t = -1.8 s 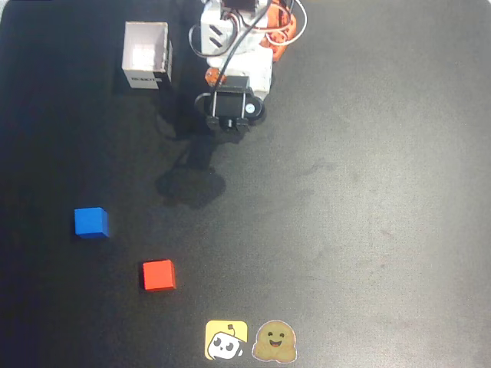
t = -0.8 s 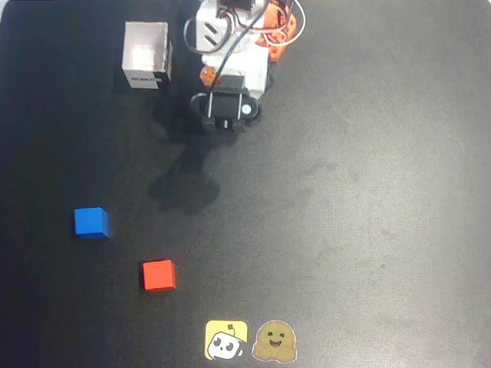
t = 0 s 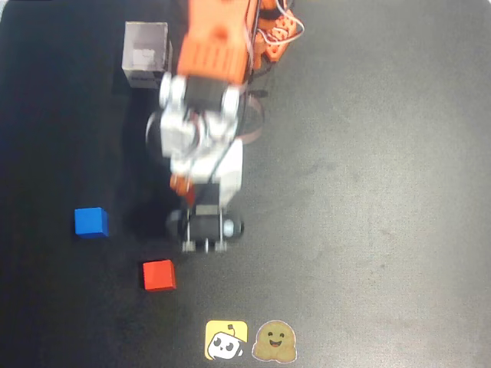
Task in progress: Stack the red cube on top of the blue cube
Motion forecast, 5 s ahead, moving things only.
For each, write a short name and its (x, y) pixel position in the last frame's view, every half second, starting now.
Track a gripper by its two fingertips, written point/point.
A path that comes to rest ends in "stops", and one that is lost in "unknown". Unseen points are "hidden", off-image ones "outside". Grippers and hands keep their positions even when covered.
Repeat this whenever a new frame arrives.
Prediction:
red cube: (159, 275) hidden (159, 275) hidden (159, 275) (161, 276) (164, 277) (160, 269) (124, 236) (91, 210) (81, 206)
gripper: (208, 228)/(208, 228) (166, 272)/(166, 272) (156, 275)/(156, 274) (176, 282)/(185, 259) (174, 290)/(183, 265) (175, 291)/(184, 267) (176, 292)/(182, 276) (170, 284)/(176, 270) (142, 241)/(148, 227) (88, 218)/(97, 205) (89, 214)/(97, 200)

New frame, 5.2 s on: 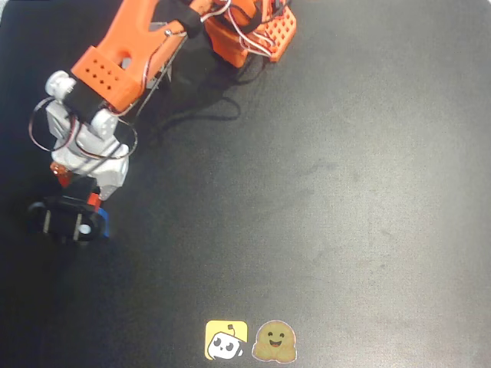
red cube: (83, 205) (81, 205) (84, 214) (84, 218) stops
gripper: (90, 213)/(96, 199) (88, 210)/(92, 195) (92, 220)/(95, 205) (93, 228)/(97, 213) (93, 228)/(97, 213) (95, 226)/(100, 209) (95, 226)/(103, 199) (110, 222)/(111, 219) (207, 179)/(208, 178) (232, 154)/(232, 154) (237, 130)/(237, 130)

